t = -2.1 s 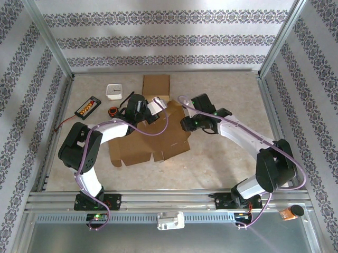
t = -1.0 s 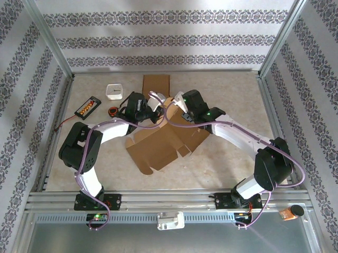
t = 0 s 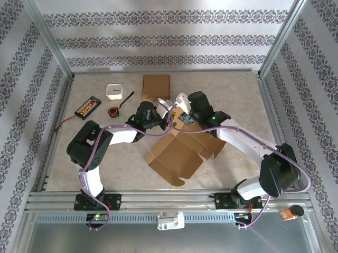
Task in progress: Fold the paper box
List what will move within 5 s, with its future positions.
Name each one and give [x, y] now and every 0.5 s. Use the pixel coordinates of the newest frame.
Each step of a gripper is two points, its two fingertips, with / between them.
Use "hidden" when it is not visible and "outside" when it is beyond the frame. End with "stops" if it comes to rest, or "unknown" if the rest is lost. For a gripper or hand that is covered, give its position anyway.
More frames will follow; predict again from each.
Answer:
unfolded brown cardboard box: [185, 145] [179, 142] [173, 139] [175, 136] [176, 133] [176, 139] [178, 143] [179, 144] stops
robot's left gripper: [175, 114]/[175, 114] [172, 113]/[172, 113] [170, 111]/[170, 111] [170, 110]/[170, 110] [172, 110]/[172, 110] [173, 114]/[177, 118] [171, 114]/[174, 120] [170, 111]/[173, 118] [155, 102]/[162, 111] [145, 98]/[153, 104] [158, 105]/[163, 111]
robot's right gripper: [183, 113]/[194, 100] [198, 113]/[212, 101] [200, 121]/[207, 116] [201, 120]/[202, 119] [199, 105]/[200, 104] [194, 109]/[194, 107] [192, 114]/[192, 113] stops

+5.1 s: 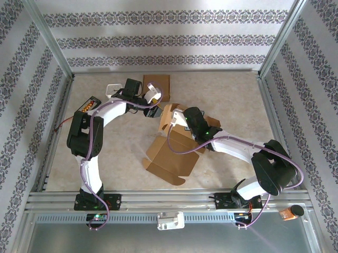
unfolded brown cardboard box: [181, 143] [184, 144] [185, 142] [186, 140] [186, 138] [183, 137] [180, 137] [178, 137] [177, 136] [176, 133] [179, 130]
robot's left gripper: [160, 106]/[164, 112] [169, 115]/[171, 121] [173, 123]/[176, 130] [173, 124]/[177, 129] [175, 120]/[180, 125] [177, 119]/[179, 120] [179, 117]/[179, 117] [179, 117]/[179, 117] [179, 117]/[180, 118] [181, 115]/[181, 115] [168, 111]/[169, 111]
robot's right gripper: [190, 112]/[191, 111] [189, 113]/[189, 112] [189, 114]/[189, 113] [188, 116]/[189, 116] [189, 117]/[190, 116] [189, 117]/[189, 116] [187, 118]/[188, 116] [184, 117]/[200, 104] [192, 111]/[203, 114] [189, 117]/[195, 118] [204, 97]/[215, 103]

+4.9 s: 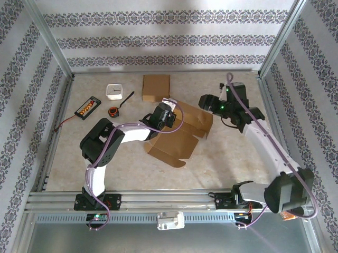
robot's left gripper: [170, 112]/[171, 112] [160, 111]/[172, 114] [153, 99]/[166, 97] [163, 102]/[172, 100] [160, 107]/[167, 104] [159, 107]/[165, 105] stops
robot's right gripper: [201, 102]/[212, 106] [195, 100]/[206, 107] [194, 105]/[205, 112] [192, 108]/[198, 112] [188, 103]/[192, 106] [192, 101]/[202, 106] [191, 123]/[201, 127] [191, 118]/[202, 122] [192, 117]/[203, 121] [196, 116]/[201, 118] [189, 111]/[192, 112]

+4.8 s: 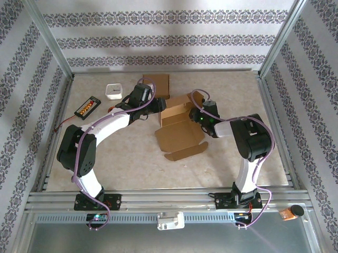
unfolded brown cardboard box: [182, 125] [180, 125] [179, 125] [179, 126] [179, 127] [177, 126] [177, 122] [178, 120] [178, 118] [176, 117] [173, 119]
robot's left gripper: [158, 106]/[165, 104] [158, 106]/[165, 104] [158, 106]/[165, 104] [158, 106]/[165, 105] [158, 106]/[165, 104] [152, 104]/[163, 103] [160, 115]/[165, 115] [185, 132]/[185, 132] [189, 135]/[189, 135] [189, 133]/[189, 133] [183, 133]/[186, 132]
robot's right gripper: [191, 112]/[194, 113] [184, 112]/[187, 112] [180, 113]/[184, 113] [191, 110]/[201, 110] [199, 105]/[211, 106] [198, 108]/[199, 108] [203, 110]/[204, 111] [204, 112]/[205, 112] [203, 112]/[204, 112] [196, 116]/[198, 117] [193, 119]/[195, 120]

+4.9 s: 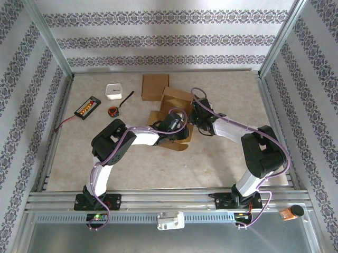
unfolded brown cardboard box: [173, 118] [174, 121] [175, 123] [176, 122] [176, 121] [174, 120] [174, 120] [173, 120] [172, 119] [170, 119] [166, 122]
robot's left gripper: [187, 133]/[188, 133] [168, 121]/[173, 121] [172, 132]/[172, 132] [173, 131]/[173, 131] [171, 130]/[173, 130] [162, 112]/[167, 111] [144, 101]/[154, 96] [153, 102]/[161, 97] [153, 102]/[161, 97] [152, 102]/[160, 97] [149, 101]/[158, 96]
robot's right gripper: [193, 119]/[195, 120] [194, 119]/[195, 119] [193, 118]/[194, 118] [185, 120]/[186, 120] [177, 122]/[179, 123] [183, 101]/[191, 102] [198, 92]/[202, 95] [189, 97]/[192, 100] [183, 100]/[186, 102] [182, 102]/[188, 101] [179, 106]/[184, 103]

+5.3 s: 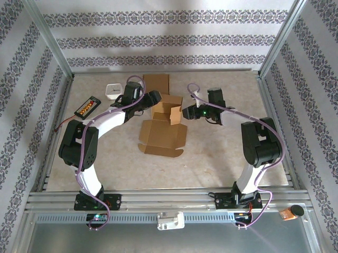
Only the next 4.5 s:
unfolded brown cardboard box: [164, 125] [165, 125] [166, 124] [170, 121] [174, 117] [172, 115] [166, 117] [160, 119] [159, 120] [163, 117]
robot's left gripper: [151, 101]/[160, 97] [152, 101]/[160, 97] [152, 101]/[160, 97] [152, 102]/[161, 97] [153, 102]/[161, 97] [153, 102]/[161, 97] [143, 96]/[154, 91] [134, 101]/[146, 96] [146, 97]/[152, 93] [147, 98]/[153, 94]
robot's right gripper: [181, 112]/[187, 109] [185, 113]/[190, 111] [177, 115]/[183, 112] [176, 109]/[184, 106] [175, 102]/[181, 101] [179, 100]/[180, 100] [177, 107]/[177, 107] [176, 112]/[176, 112] [176, 113]/[177, 112] [176, 106]/[183, 102]

